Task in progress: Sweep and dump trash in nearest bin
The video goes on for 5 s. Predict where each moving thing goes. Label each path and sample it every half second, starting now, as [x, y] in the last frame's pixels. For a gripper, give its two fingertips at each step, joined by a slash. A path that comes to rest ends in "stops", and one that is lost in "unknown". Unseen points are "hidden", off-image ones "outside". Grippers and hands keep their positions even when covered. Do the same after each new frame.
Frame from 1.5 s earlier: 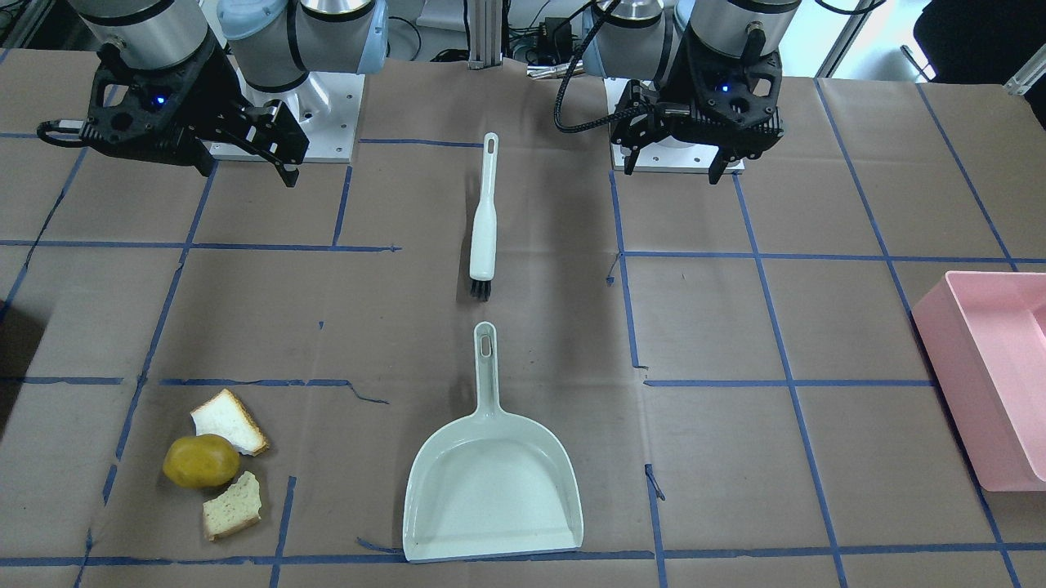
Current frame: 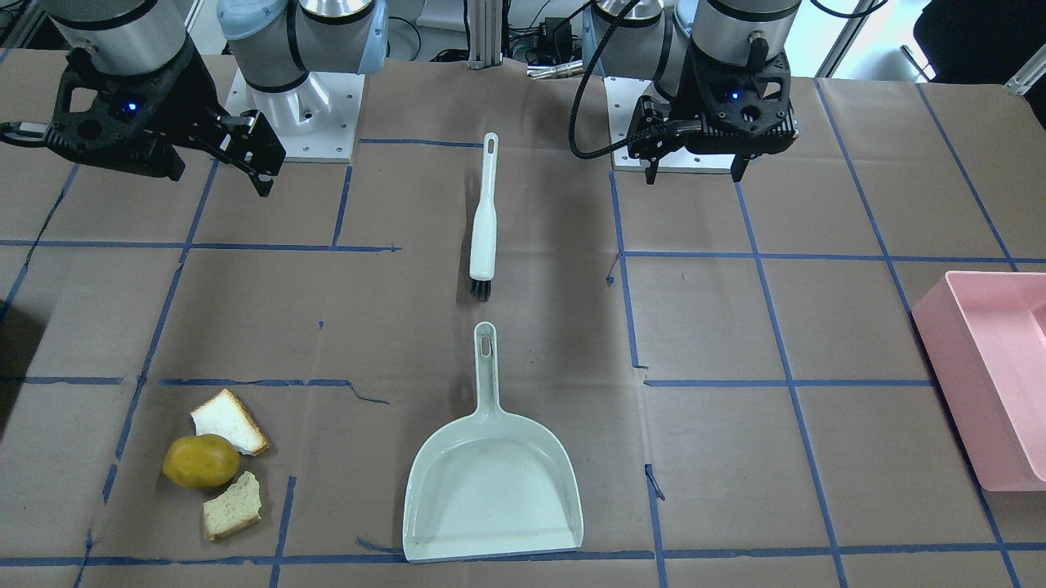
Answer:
white hand brush with black bristles: [484, 225] [484, 225] [484, 225] [484, 225] [484, 225] [484, 225] [484, 225] [484, 225] [484, 225] [487, 225] [507, 225]
robot's left gripper: [729, 176]/[651, 178] [648, 164]/[576, 170] [578, 154]/[514, 160] [540, 161]/[484, 165] [511, 164]/[456, 161] [515, 160]/[463, 159] [510, 165]/[459, 161] [511, 167]/[463, 164] [512, 169]/[468, 165] [498, 171]/[479, 170] [494, 166]/[479, 165]
robot's right gripper: [264, 192]/[183, 177] [256, 213]/[172, 195] stops

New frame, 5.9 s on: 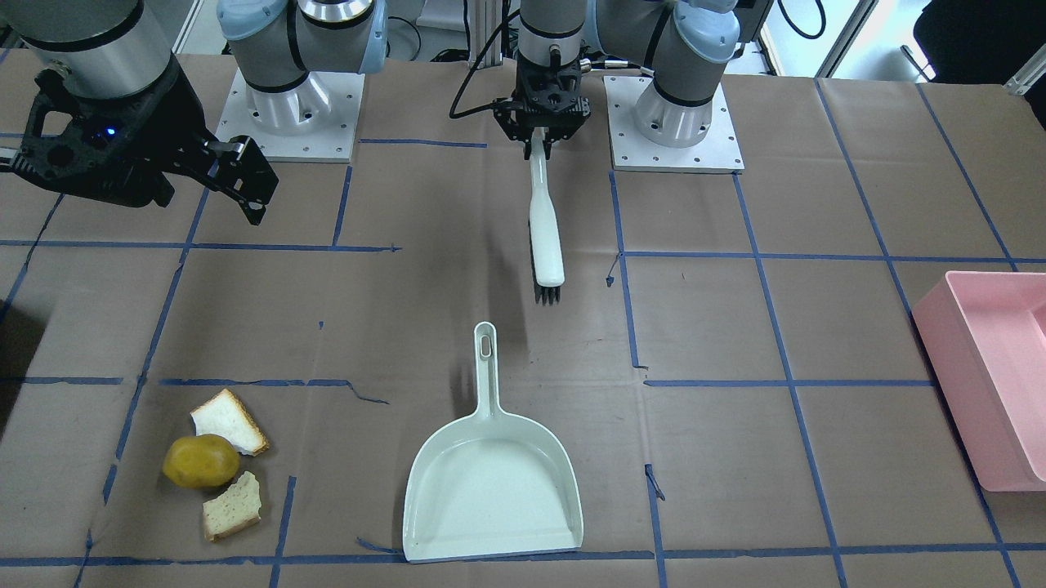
white hand brush with black bristles: [544, 225] [594, 251] [644, 277] [668, 291] stops
robot's left gripper: [544, 157]/[528, 158] [611, 180]/[594, 180] [663, 194]/[645, 194] [669, 205]/[651, 204] stops
robot's right gripper: [256, 219]/[172, 201] [260, 224]/[176, 207] [275, 248]/[192, 231] [322, 268]/[238, 254] [399, 287]/[317, 283] [476, 308]/[400, 309] [507, 336]/[436, 340] [512, 366]/[445, 368] [520, 387]/[456, 387] stops

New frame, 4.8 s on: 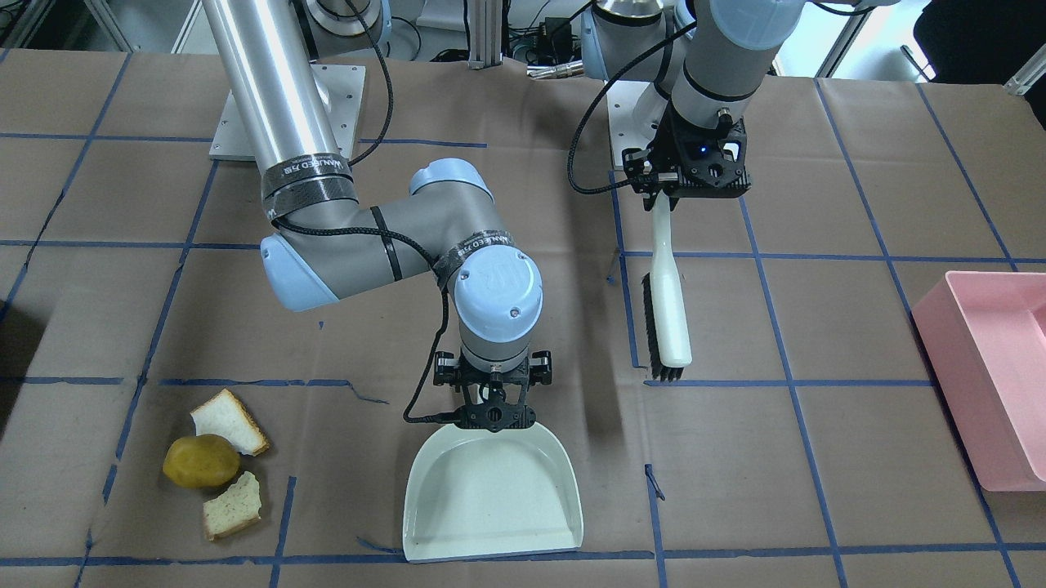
white hand brush with black bristles: [667, 294] [667, 294] [667, 294] [667, 294] [667, 294] [666, 294] [666, 293] [665, 292] [663, 291] [653, 293] [602, 307]
pale green dustpan: [490, 470] [490, 470] [490, 470] [489, 472] [486, 476] [457, 475] [409, 471] [355, 467] [252, 466] [154, 460] [83, 427]
robot's left gripper: [667, 206]/[649, 206] [667, 206]/[649, 206] [667, 205]/[649, 205] [667, 205]/[649, 205] [666, 205]/[648, 205] [666, 204]/[648, 204] [666, 204]/[647, 204] [666, 203]/[648, 204] [664, 202]/[646, 202] [654, 203]/[636, 204] [617, 209]/[599, 210]
robot's right gripper: [521, 387]/[459, 386] [519, 389]/[461, 389] [513, 390]/[464, 390] [499, 390]/[473, 390] [494, 393]/[472, 393] [494, 384]/[470, 383] [462, 367]/[437, 366] [374, 361]/[347, 361] [245, 367]/[215, 374] [101, 360]/[71, 377] outside

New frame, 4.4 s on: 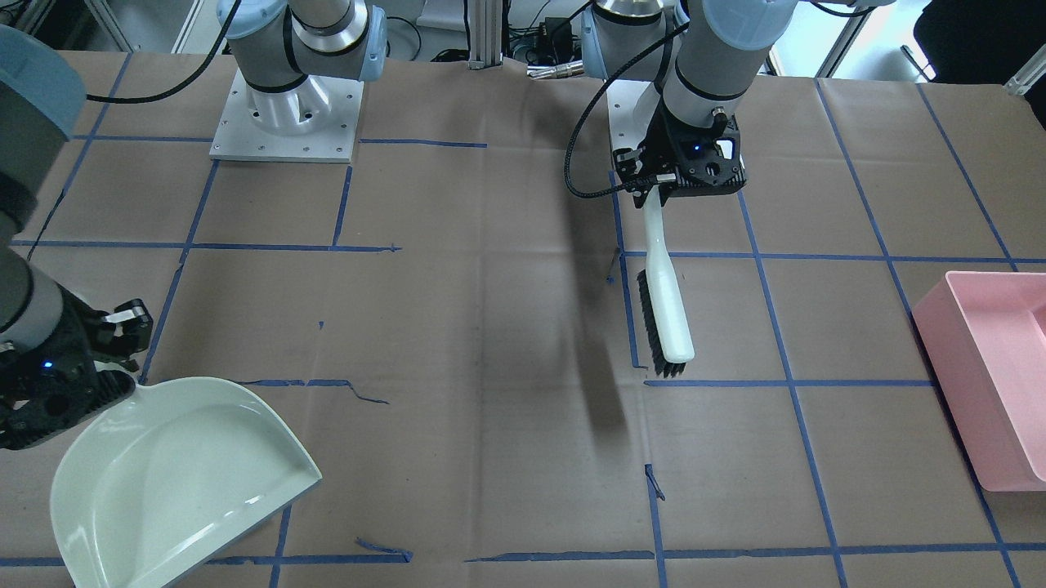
white hand brush with black bristles: [662, 291] [611, 304] [557, 320] [457, 360] [357, 400] [302, 430] [284, 443] [272, 446] [261, 449] [221, 444] [146, 430]
pale green dustpan: [167, 466] [96, 432] [29, 403] [31, 422] [32, 441] [31, 454] [36, 460] [49, 461] [62, 462] [69, 462] [71, 462]
yellow-brown potato: hidden hidden [201, 461] [201, 461] [201, 461] [201, 461] [200, 460] [198, 460] [196, 459] [174, 455] [128, 445]
white triangular bread slice: hidden hidden [230, 421] [230, 421] [230, 421] [230, 421] [229, 421] [226, 421] [224, 420] [204, 419] [163, 417]
small squarish bread piece: hidden hidden [232, 506] [232, 506] [232, 506] [232, 506] [229, 506] [222, 505] [215, 504] [195, 500] [160, 493]
robot's left gripper: [656, 202]/[638, 203] [625, 207]/[607, 208] [563, 229]/[544, 228] [462, 272]/[443, 268] [379, 316]/[360, 312] [333, 339]/[314, 336] [315, 362]/[296, 362] [304, 371]/[286, 371] [302, 365]/[285, 365] [266, 357]/[248, 356] [203, 330]/[183, 327]
robot's right gripper: [125, 364]/[95, 379] outside outside outside outside outside outside outside outside outside outside

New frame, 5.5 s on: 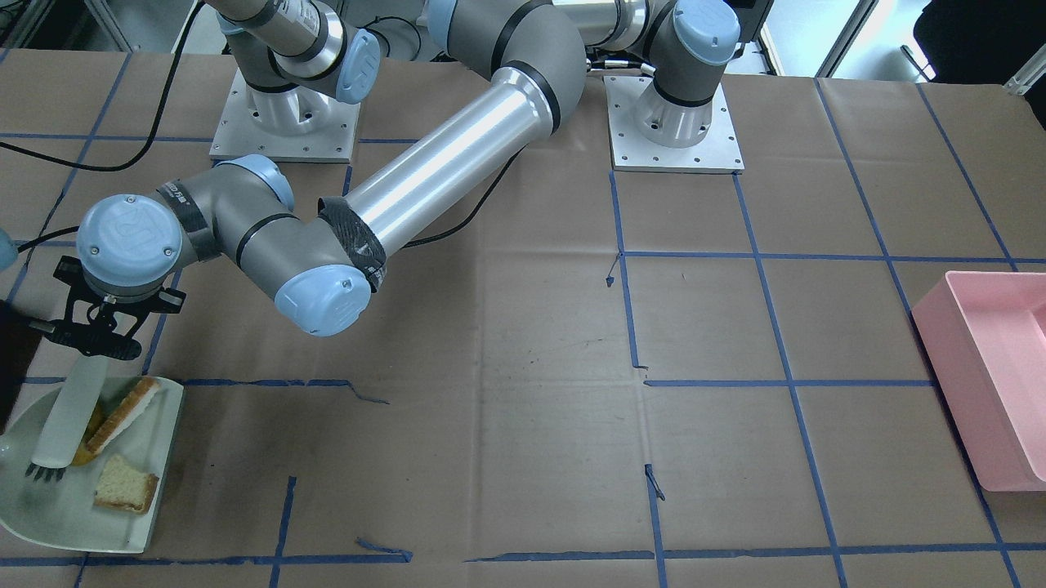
white hand brush with black bristles: [69, 415] [49, 413] [112, 403] [184, 391] [222, 391] [211, 407] [173, 408] [135, 410] [176, 378] [232, 341] [304, 303]
pale green dustpan: [72, 462] [72, 462] [75, 463] [78, 463] [81, 464] [83, 464] [86, 463] [88, 462] [98, 461] [110, 460] [111, 449]
yellow-brown potato: [82, 434] [98, 420] [104, 419] [108, 419] [110, 420] [105, 422] [80, 437] [55, 452] [60, 455] [71, 455] [71, 444]
white triangular bread slice: [121, 415] [154, 434] [159, 437] [162, 437] [163, 438] [161, 438] [126, 453] [92, 468] [97, 470] [110, 469] [111, 459]
small squarish bread piece: [124, 485] [126, 487] [130, 487] [135, 488] [138, 488] [138, 489] [121, 499] [104, 509] [111, 511] [123, 510] [122, 500]
robot's left gripper: [130, 306]/[109, 300] [117, 302]/[95, 295] [153, 309]/[131, 304] [225, 307]/[205, 307] [245, 311]/[226, 313] [217, 318]/[197, 321] [154, 316]/[132, 316] [146, 314]/[124, 313] [210, 286]/[190, 284] [261, 245]/[239, 245] [328, 203]/[307, 204]
robot's right gripper: outside outside outside outside outside outside outside outside outside [7, 447]/outside [12, 439]/[0, 463]

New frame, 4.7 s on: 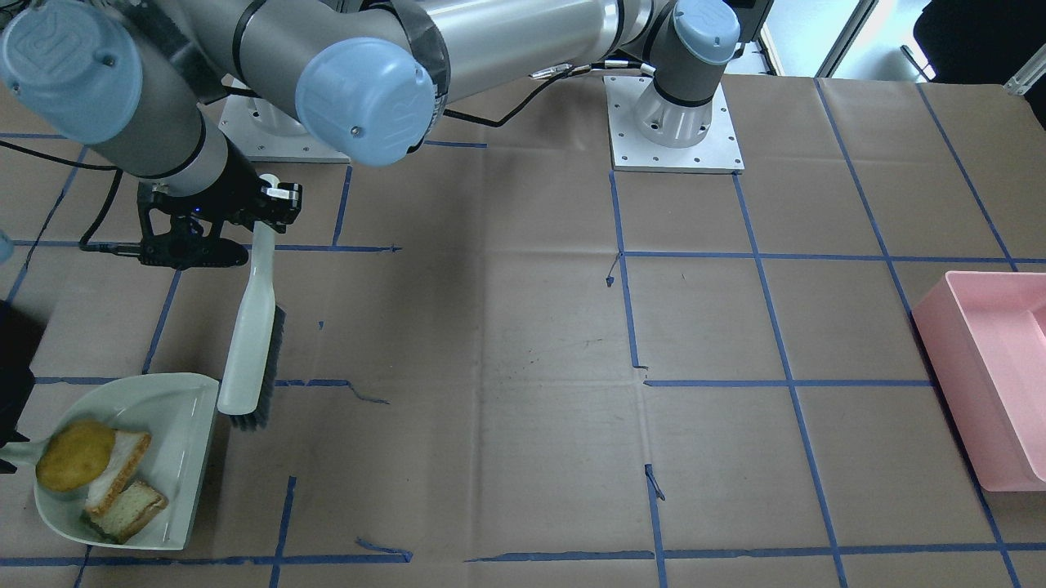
white hand brush with black bristles: [253, 327] [333, 290] [387, 270] [437, 252] [487, 234] [487, 223] stops
pale green dustpan: [114, 459] [108, 443] [93, 403] [76, 360] [59, 318] [28, 274] [2, 238] hidden hidden hidden hidden
yellow-brown potato: [75, 456] [68, 436] [51, 393] [32, 348] [14, 302] hidden hidden hidden hidden hidden hidden
white triangular bread slice: [114, 469] [108, 452] [90, 413] [70, 370] [50, 327] hidden hidden hidden hidden hidden hidden
small squarish bread piece: [128, 510] [119, 495] [100, 456] [80, 415] [60, 373] hidden hidden hidden hidden hidden hidden
robot's left gripper: [284, 227]/[263, 227] [354, 192]/[333, 193] [424, 168]/[406, 169] [483, 156]/[467, 157] [500, 165]/[485, 165] [496, 156]/[482, 155] [492, 150]/[478, 150] [497, 155]/[483, 154] [497, 155]/[483, 155] [505, 160]/[483, 160] [516, 164]/[466, 164]
robot's right gripper: [13, 447]/[1, 471] [6, 428]/outside outside outside outside outside outside outside outside outside outside

